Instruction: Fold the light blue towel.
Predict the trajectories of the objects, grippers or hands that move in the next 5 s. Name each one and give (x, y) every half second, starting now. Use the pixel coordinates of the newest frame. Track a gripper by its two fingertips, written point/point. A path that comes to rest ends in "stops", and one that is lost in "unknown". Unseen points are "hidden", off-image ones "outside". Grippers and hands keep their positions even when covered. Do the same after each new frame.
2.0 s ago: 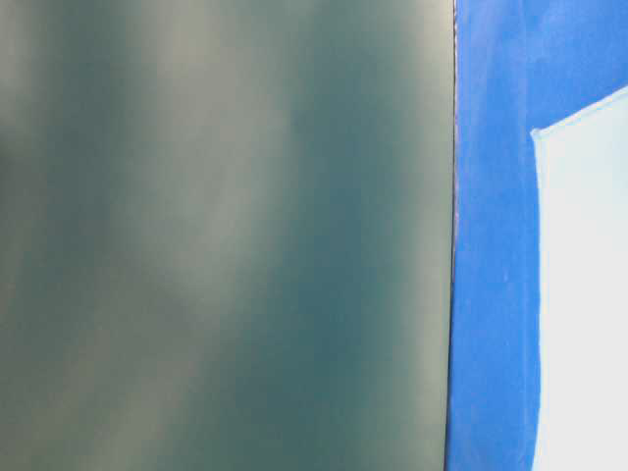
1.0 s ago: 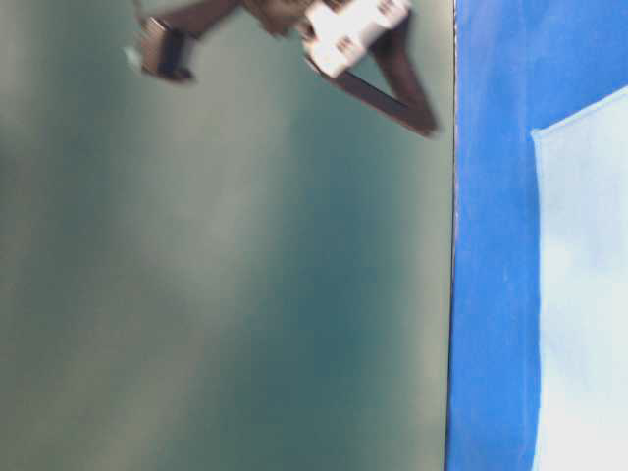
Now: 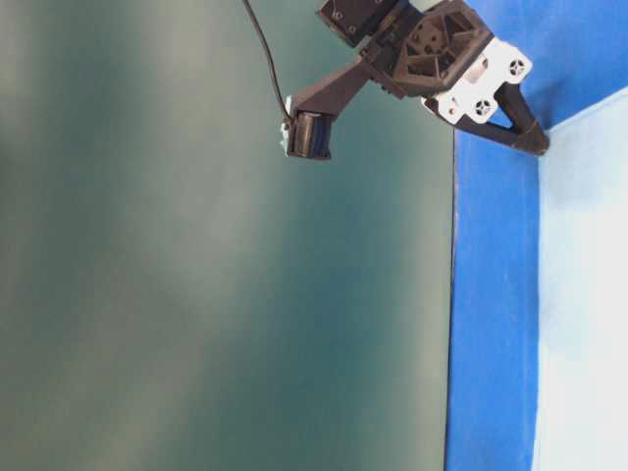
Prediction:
light blue towel: (585, 290) (581, 292) (571, 289) (581, 270) hidden (626, 108) hidden hidden hidden hidden hidden
right gripper: (543, 153)/(547, 146) (530, 155)/(534, 148) (497, 160)/(501, 153) (536, 145)/(542, 136) outside outside outside (608, 103)/(617, 91) outside outside outside

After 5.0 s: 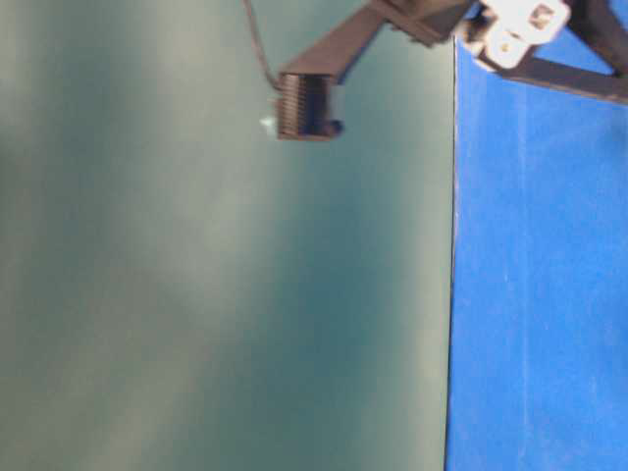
light blue towel: hidden (531, 245) (433, 243) (413, 261) (393, 216) (422, 138) (467, 33) (563, 57) (561, 147) (566, 171) (571, 182)
right gripper: outside (442, 87)/(450, 77) (269, 57)/(278, 45) (293, 99)/(300, 88) (293, 172)/(299, 164) (277, 181)/(282, 173) outside (400, 116)/(404, 109) (424, 197)/(430, 190) (434, 215)/(441, 209) (386, 201)/(392, 194)
left gripper: outside outside outside outside (245, 219)/(232, 214) (262, 130)/(246, 122) outside outside outside outside (444, 297)/(414, 265)

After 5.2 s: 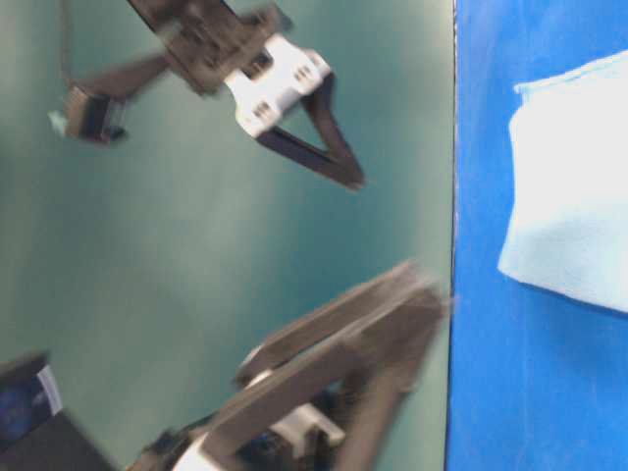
light blue towel: (573, 184) (573, 184) (573, 184) (573, 184) (573, 184) (573, 184) (567, 186) (556, 189) (540, 191) (534, 191) (579, 183)
right gripper: (356, 189)/(362, 182) (324, 96)/(331, 89) (334, 13)/(344, 7) (400, 46)/(408, 39) (466, 79)/(471, 70) (533, 113)/(535, 102) (527, 127)/(532, 119) (505, 122)/(510, 115) (478, 111)/(485, 102) (484, 87)/(493, 77) outside
left gripper: (444, 297)/(414, 265) outside outside outside outside (538, 250)/(528, 248) (530, 259)/(522, 255) (508, 261)/(501, 257) (485, 266)/(476, 261) (494, 282)/(482, 274) (578, 305)/(566, 295)

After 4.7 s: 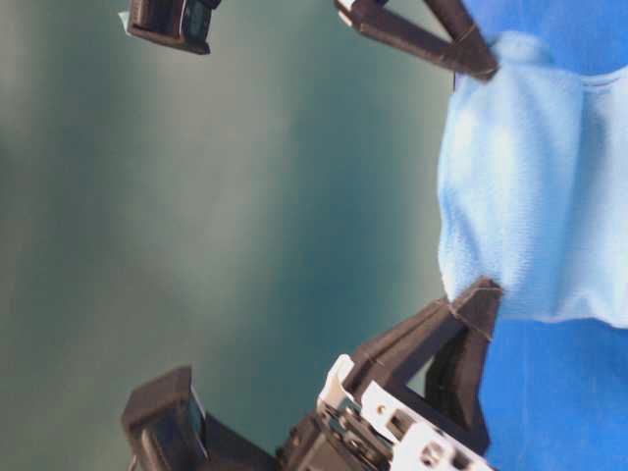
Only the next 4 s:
light blue towel: (532, 191) (608, 179) (609, 184) stops
left gripper: (498, 287)/(485, 280) (626, 316)/(616, 305) outside outside (371, 423)/(341, 401) outside outside outside outside

